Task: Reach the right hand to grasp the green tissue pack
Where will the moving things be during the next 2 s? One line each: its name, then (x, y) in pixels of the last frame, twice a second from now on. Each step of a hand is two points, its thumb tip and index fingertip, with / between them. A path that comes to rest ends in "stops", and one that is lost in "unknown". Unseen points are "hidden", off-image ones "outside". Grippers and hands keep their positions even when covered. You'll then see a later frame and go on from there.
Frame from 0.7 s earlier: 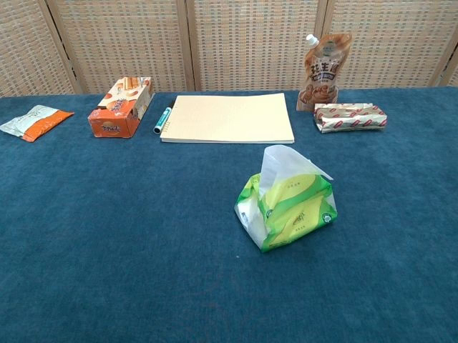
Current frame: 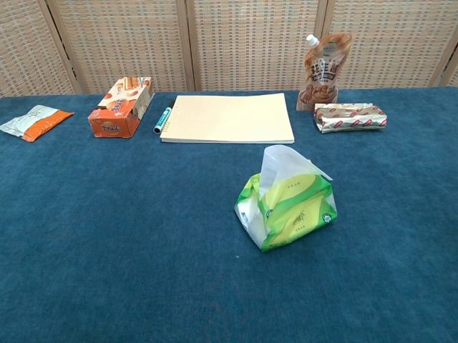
white tissue sheet: (288, 167) (288, 167) (288, 168) (291, 138) (296, 94)
five-fingered robot hand: outside (365, 182)/(303, 99) (306, 181)/(274, 142) (278, 116)/(273, 107) (273, 51)/(269, 37)

